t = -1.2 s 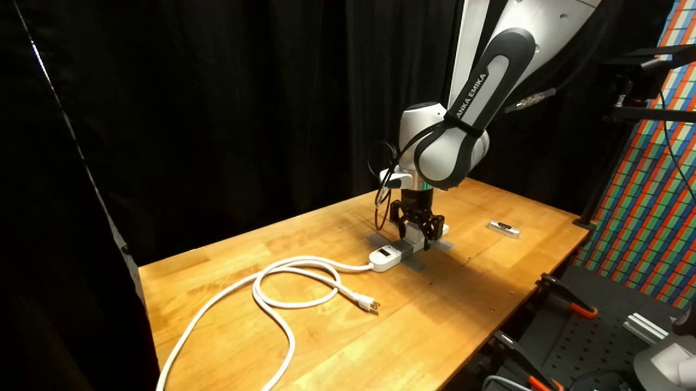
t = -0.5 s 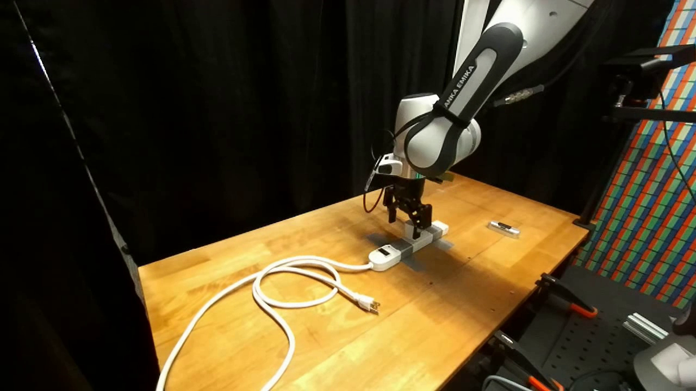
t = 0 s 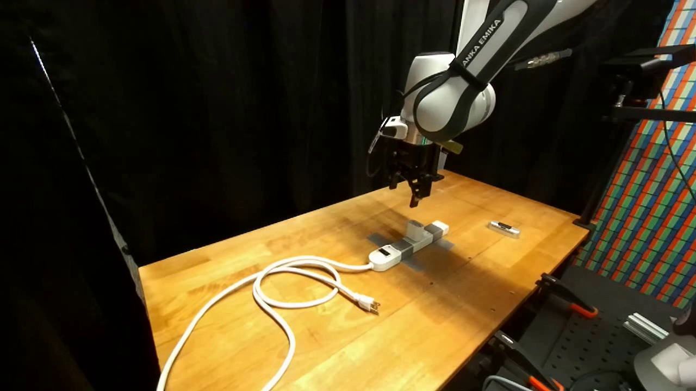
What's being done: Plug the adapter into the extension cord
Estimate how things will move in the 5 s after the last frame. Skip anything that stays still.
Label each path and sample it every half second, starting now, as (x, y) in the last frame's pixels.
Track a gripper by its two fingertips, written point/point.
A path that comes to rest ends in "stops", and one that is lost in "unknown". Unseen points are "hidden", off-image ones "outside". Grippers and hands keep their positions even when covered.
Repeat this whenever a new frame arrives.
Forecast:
gripper: (393, 190)/(412, 207) (399, 185)/(412, 197) (407, 211)/(409, 213) (415, 223)/(418, 225) (412, 220)/(415, 222) (413, 224)/(415, 225) stops

